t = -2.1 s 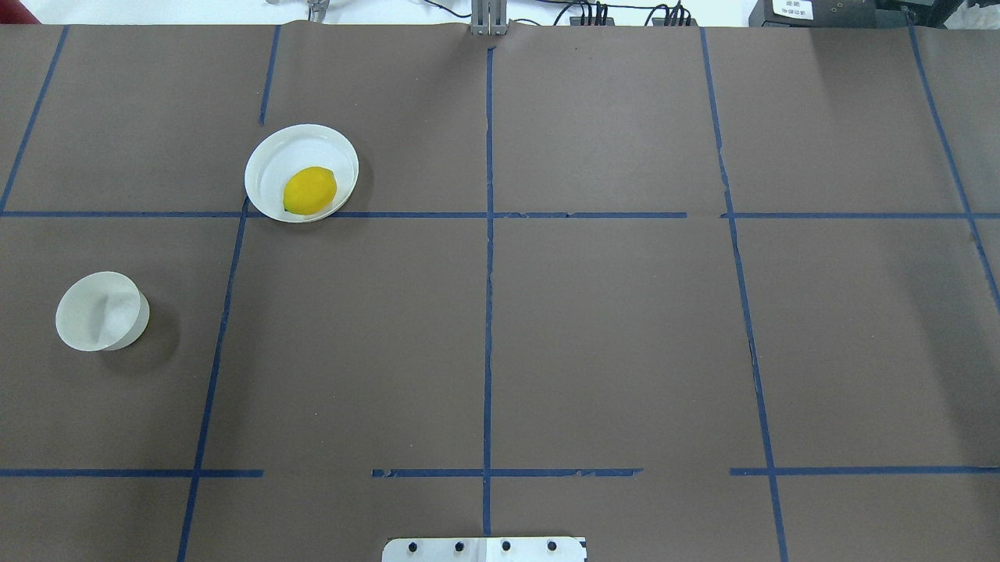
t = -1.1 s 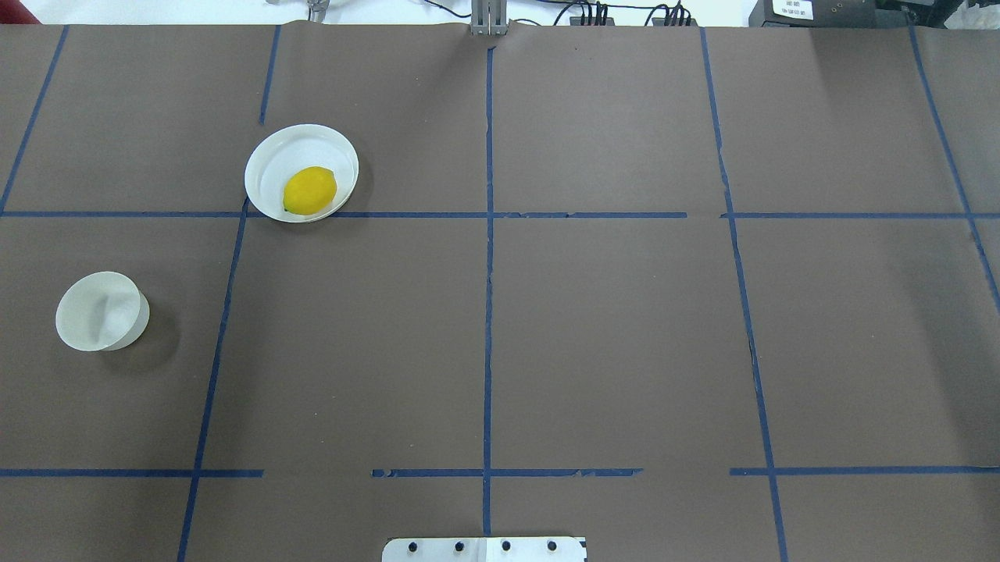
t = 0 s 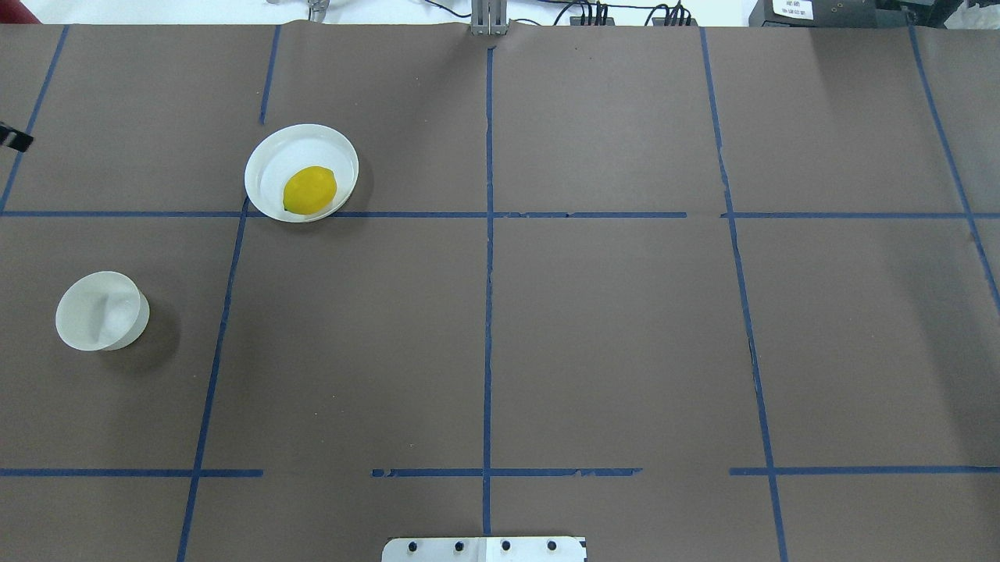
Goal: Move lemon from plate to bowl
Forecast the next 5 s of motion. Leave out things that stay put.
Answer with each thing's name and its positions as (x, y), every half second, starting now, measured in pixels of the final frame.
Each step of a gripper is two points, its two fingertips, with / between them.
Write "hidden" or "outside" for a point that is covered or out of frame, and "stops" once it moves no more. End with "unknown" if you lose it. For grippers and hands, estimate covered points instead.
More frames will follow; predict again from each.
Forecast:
yellow lemon: (309, 190) (309, 190) (309, 190) (309, 190) (308, 190) (306, 189) (305, 187) (277, 172) (221, 183) (135, 229) (73, 273)
black robot gripper: (27, 150)/(33, 137) (218, 161)/(224, 151) (296, 180)/(302, 169) (318, 187)/(325, 175) (326, 196)/(333, 183) (330, 207)/(338, 193) (320, 206)/(330, 190) (298, 187)/(309, 166) (247, 192)/(255, 167) (167, 230)/(169, 208) (108, 276)/(106, 257)

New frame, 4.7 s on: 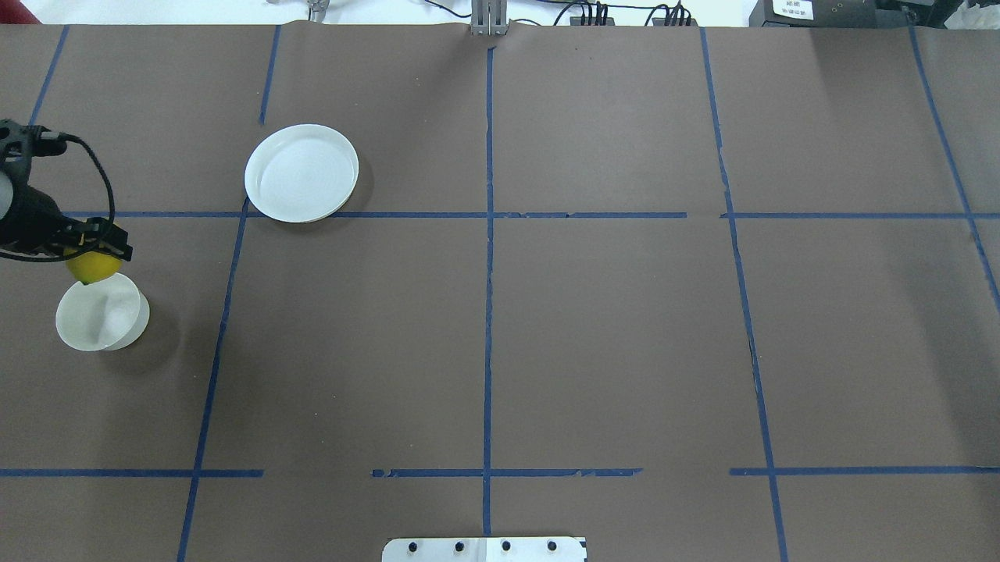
yellow lemon: (92, 258) (67, 284) (91, 309) (94, 311) (96, 313) (95, 315) (99, 317) stops
black robot gripper: (128, 258)/(125, 237) (102, 289)/(100, 270) (123, 314)/(120, 293) (128, 317)/(125, 296) (130, 319)/(127, 299) (122, 317)/(122, 299) (96, 299)/(98, 286) outside outside outside outside

